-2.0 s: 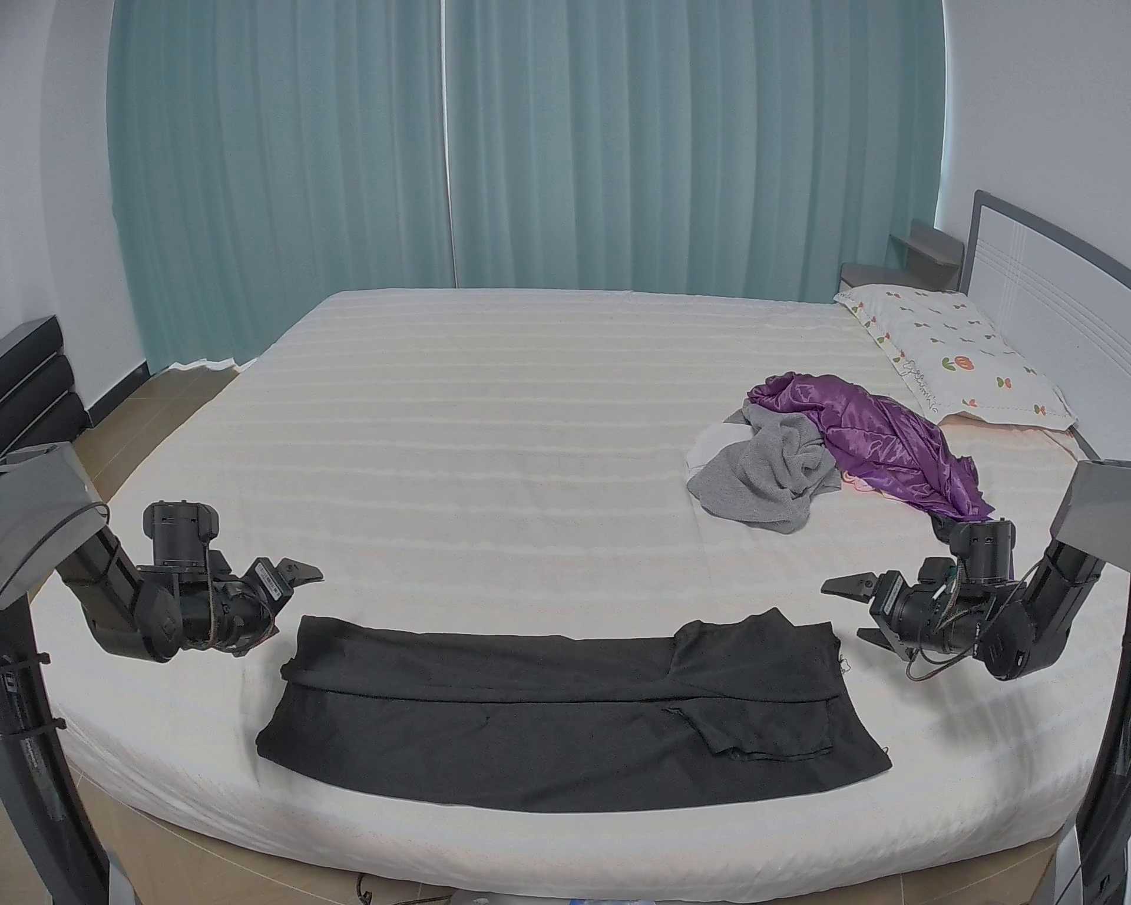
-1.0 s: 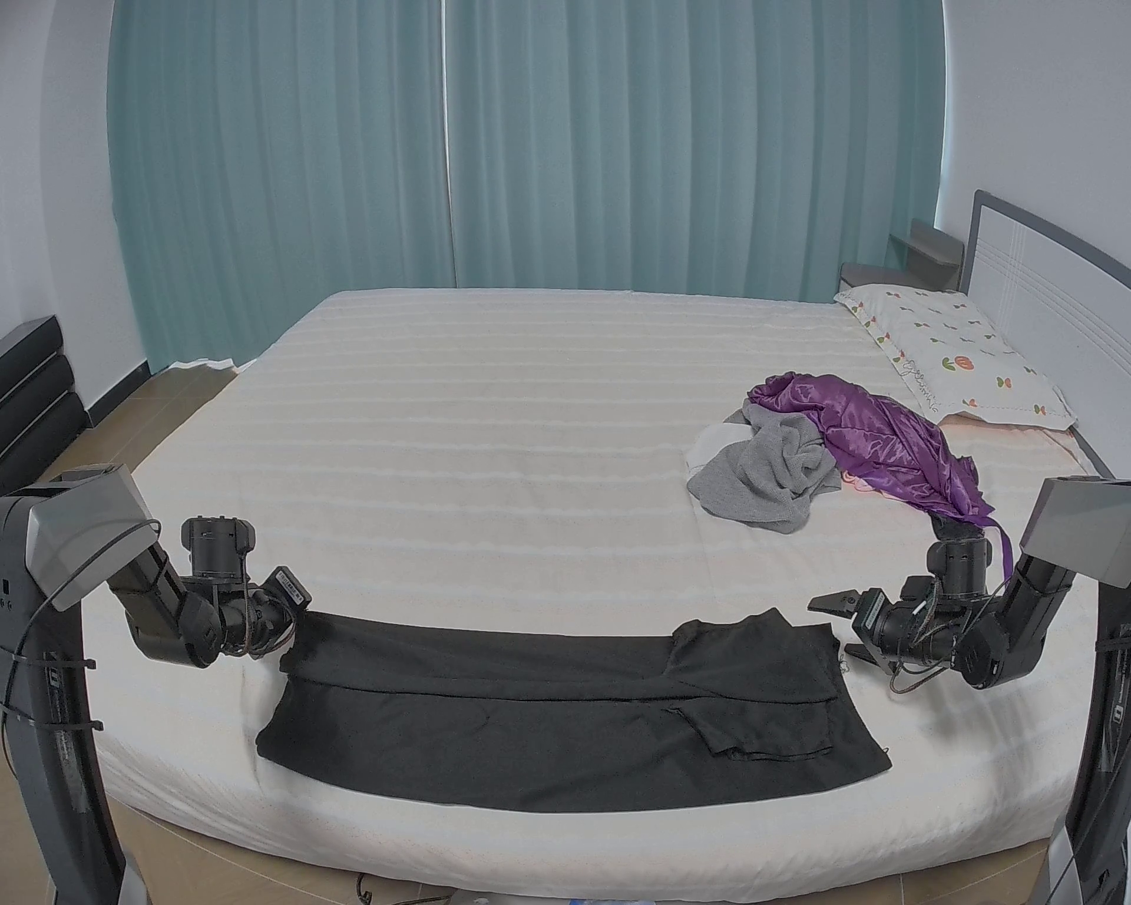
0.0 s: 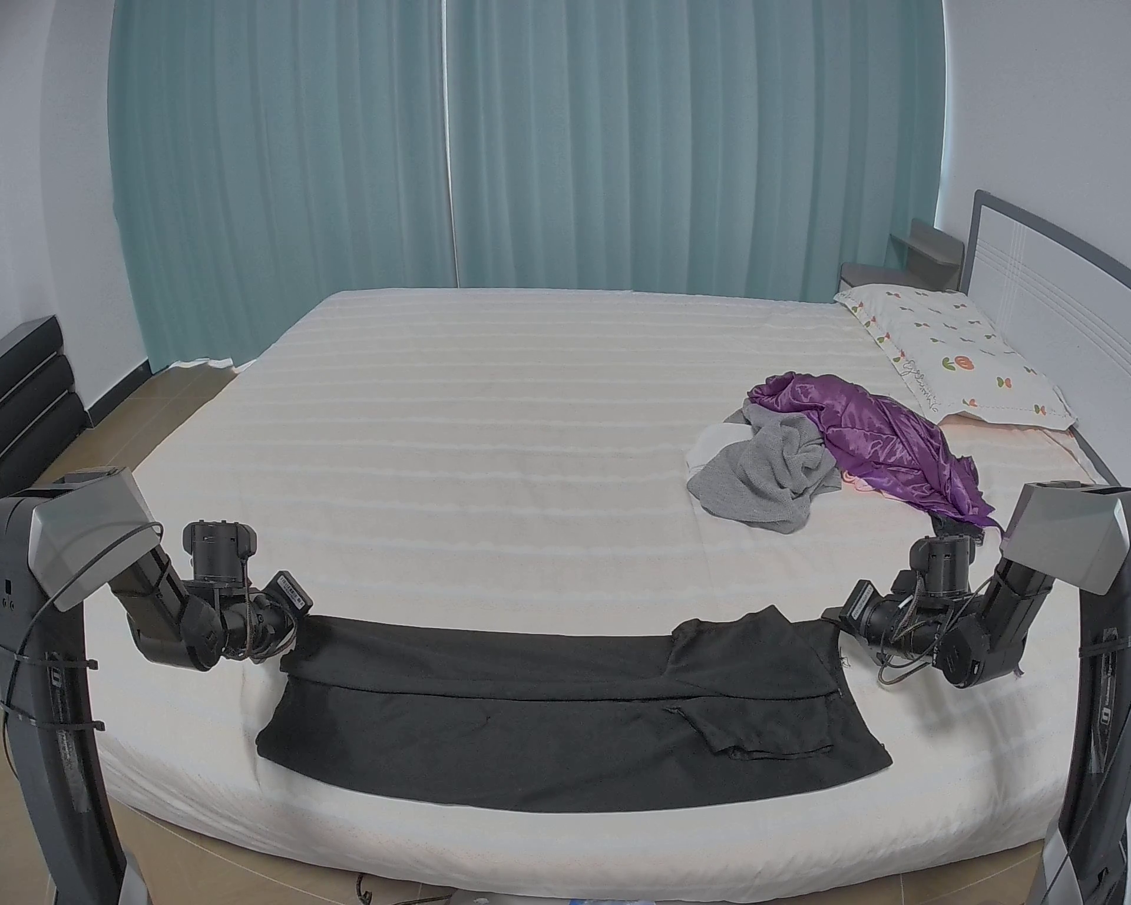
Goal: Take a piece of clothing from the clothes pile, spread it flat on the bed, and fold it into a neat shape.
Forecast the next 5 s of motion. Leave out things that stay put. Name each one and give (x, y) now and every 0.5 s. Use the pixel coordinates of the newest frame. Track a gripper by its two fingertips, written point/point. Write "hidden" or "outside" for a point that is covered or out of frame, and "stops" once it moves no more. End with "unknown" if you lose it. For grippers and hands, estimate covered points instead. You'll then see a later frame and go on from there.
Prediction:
black garment: (571, 712) (571, 710) (571, 707) (573, 687) (573, 686) (573, 686) (573, 686) (573, 684) (573, 687) stops
robot's left gripper: (301, 611)/(303, 609) (279, 634)/(320, 582) (269, 678)/(310, 621) (265, 714)/(308, 661) (272, 717)/(310, 678) (288, 703)/(291, 700) (287, 704)/(290, 700) (280, 695)/(283, 691) (265, 690)/(268, 687) (265, 713)/(269, 711) (245, 733)/(296, 698)
robot's right gripper: (827, 615)/(830, 618) (828, 588)/(860, 637) (847, 613)/(877, 667) (850, 641)/(881, 695) (843, 678)/(880, 728) (840, 709)/(884, 755) (842, 711)/(869, 739) (861, 718)/(864, 721) (876, 721)/(879, 723) (879, 737)/(882, 739) (869, 743)/(888, 758)

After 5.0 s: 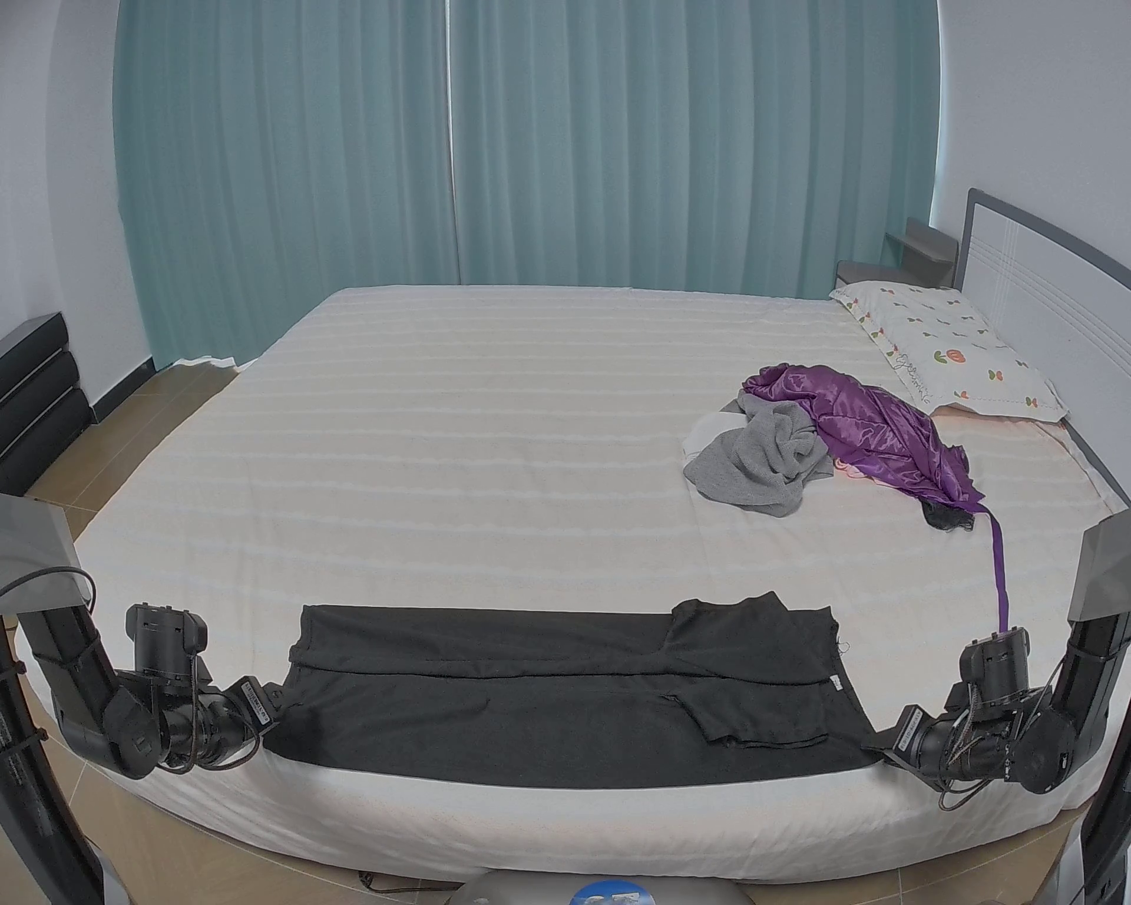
black garment: (574, 695) (574, 695) (574, 695) (574, 695) (588, 697) (611, 700) (611, 681) stops
robot's left gripper: (245, 733)/(296, 698) (237, 709)/(288, 664) (245, 697)/(291, 646) (270, 704)/(310, 646) (276, 708)/(315, 648) (277, 712)/(317, 653) stops
robot's right gripper: (869, 743)/(888, 758) (880, 668)/(923, 714) (802, 669)/(838, 729) (777, 694)/(818, 749) (785, 693)/(826, 748) (787, 696)/(830, 750) (781, 695)/(824, 749) (777, 675)/(817, 733) (790, 671)/(821, 721) (804, 705)/(806, 708) (814, 722)/(816, 725)

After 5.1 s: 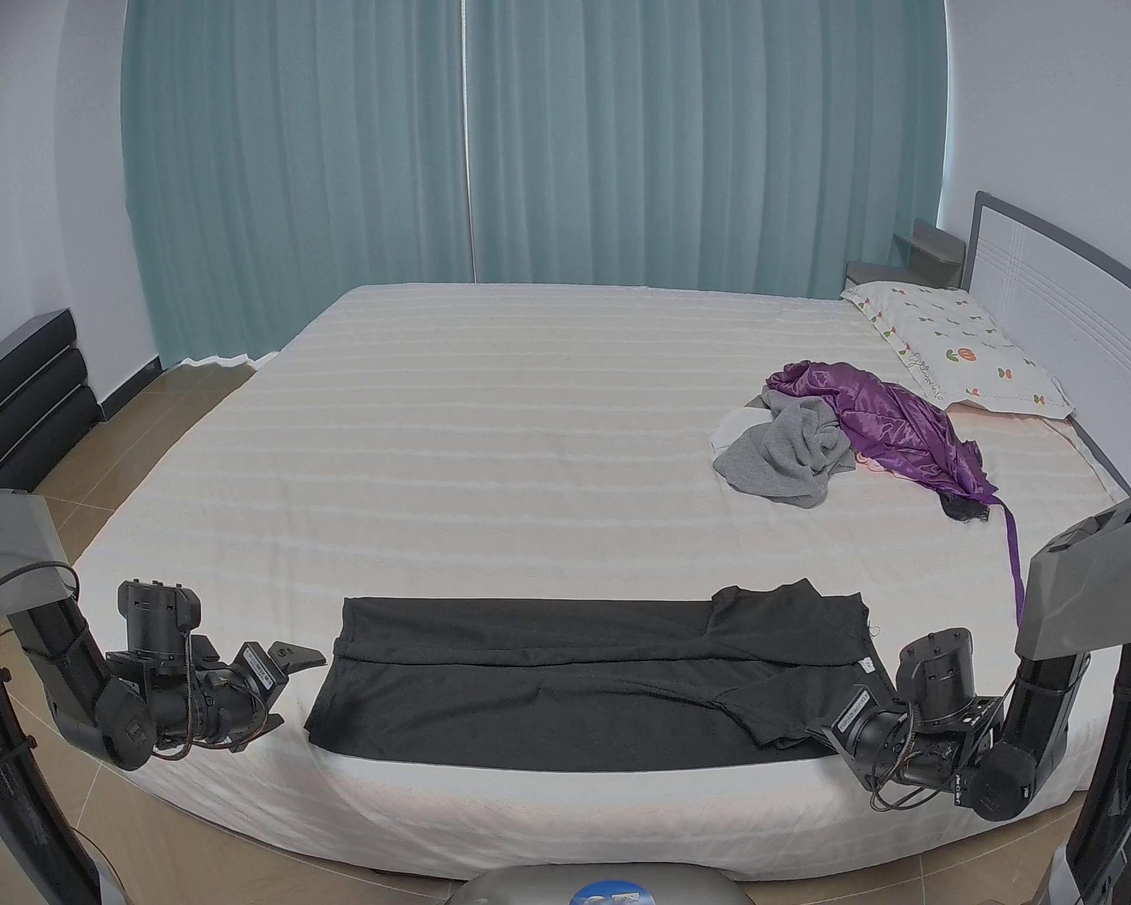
black garment: (611, 679) (611, 680) (611, 700) (611, 713) (611, 714) (611, 713) (610, 710) (608, 706) (608, 708) stops
robot's left gripper: (280, 715)/(321, 657) (279, 714)/(320, 656) (284, 687)/(326, 629) (319, 678)/(371, 626) (338, 667)/(355, 651) (339, 649)/(342, 646) (336, 645)/(339, 642) (332, 609)/(335, 606) (319, 546)/(322, 543) (314, 621)/(317, 618) (314, 655)/(318, 652)
robot's right gripper: (813, 726)/(815, 729) (803, 690)/(845, 745) (852, 621)/(889, 681) (836, 623)/(872, 684) (833, 634)/(870, 694) (832, 641)/(873, 697) (838, 650)/(859, 679) (857, 617)/(859, 620) (866, 566)/(868, 569) (873, 631)/(875, 634) (875, 664)/(878, 667)

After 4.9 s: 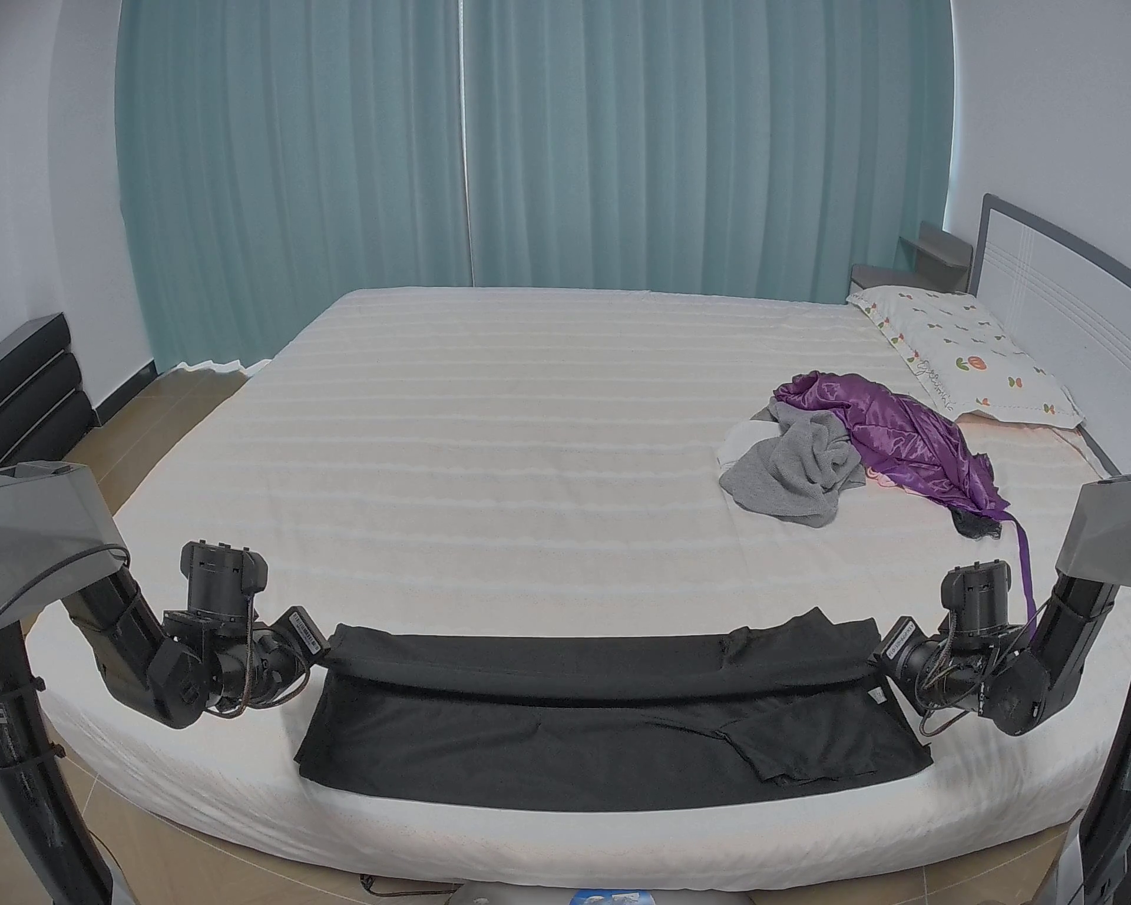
black garment: (611, 716) (611, 717) (611, 718) (611, 718) (611, 718) (611, 717) (612, 706) (613, 691) (600, 692) (565, 695) (522, 700)
robot's left gripper: (314, 649)/(317, 647) (298, 688)/(336, 656) (307, 658)/(364, 615) (317, 681)/(380, 658) (341, 696)/(366, 688) (349, 685)/(354, 683) (349, 675)/(354, 673) (354, 647)/(359, 644) (371, 626)/(376, 623) (420, 618)/(426, 615) (492, 619)/(499, 617)
robot's right gripper: (875, 658)/(878, 662) (856, 653)/(893, 696) (870, 627)/(905, 685) (870, 645)/(903, 702) (866, 653)/(900, 710) (873, 647)/(905, 705) (874, 646)/(906, 704) (874, 640)/(905, 698) (873, 643)/(904, 700) stops

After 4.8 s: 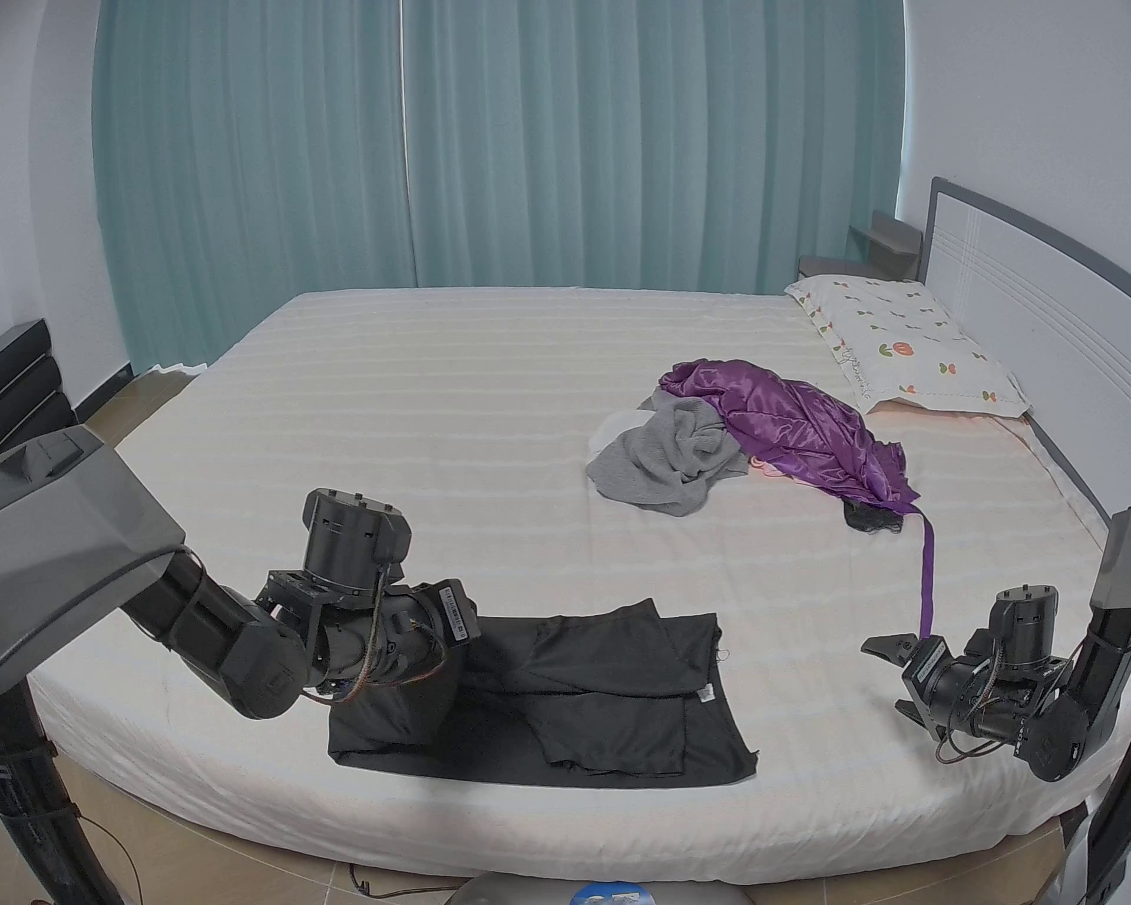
black garment: (539, 698) (497, 703) (489, 712) (486, 715) (486, 714) (521, 713) (599, 711) (651, 713) (657, 717) stops
robot's left gripper: (462, 618)/(468, 615) (528, 631)/(534, 629) (529, 652)/(583, 640) (507, 654)/(589, 618) (412, 643)/(469, 579) (382, 673)/(427, 604) (381, 697)/(425, 630) (388, 705)/(432, 639) stops
robot's right gripper: (868, 646)/(900, 703) (865, 649)/(898, 705) (864, 651)/(897, 707) (863, 654)/(896, 709) (859, 657)/(893, 712) (858, 660)/(892, 715) (852, 666)/(887, 719) (818, 666)/(861, 714) (762, 692)/(824, 724) (715, 693)/(789, 717) (700, 699)/(781, 710)

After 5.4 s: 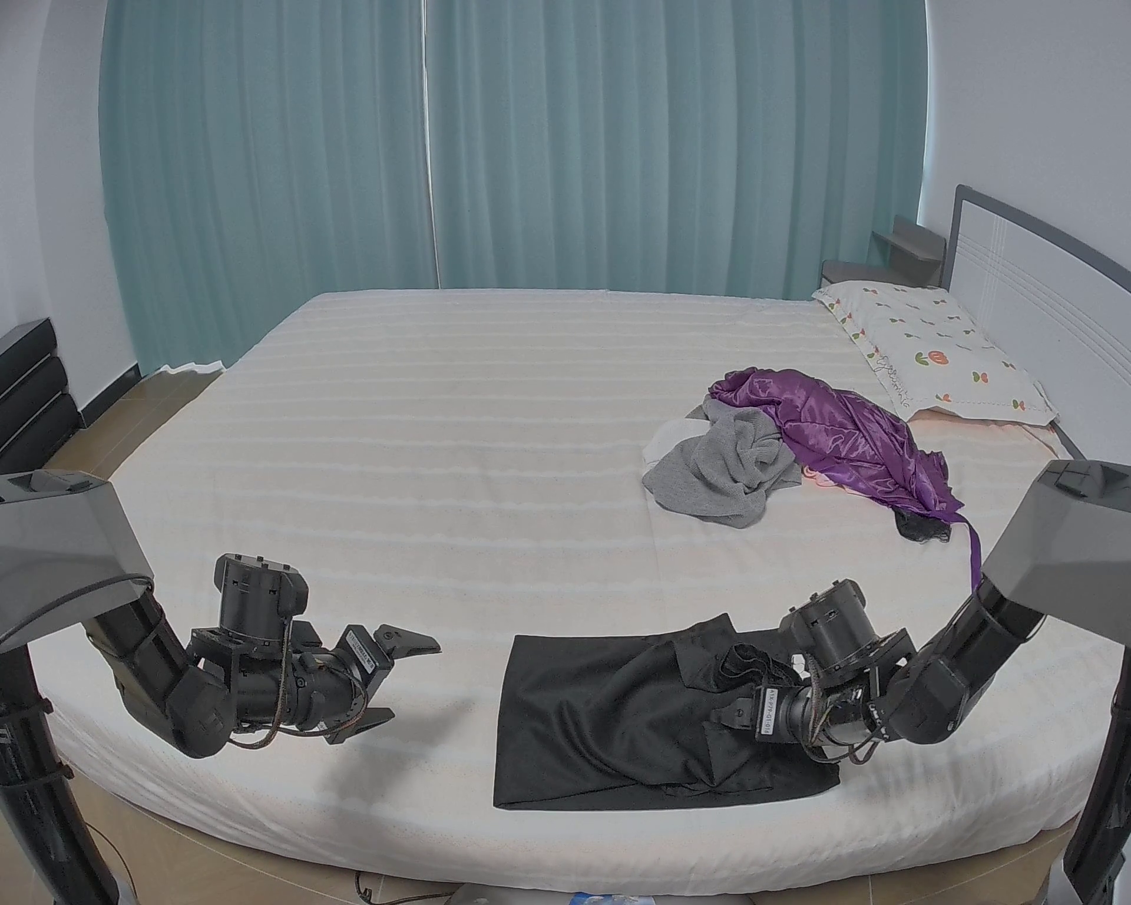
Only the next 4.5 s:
robot's right gripper: (729, 716)/(810, 722) (810, 740)/(888, 745) (786, 709)/(861, 724) (735, 715)/(814, 728) (790, 752)/(867, 759) (822, 729)/(893, 739) (713, 678)/(782, 709) (670, 637)/(735, 673) (749, 589)/(800, 633) (745, 598)/(791, 641)

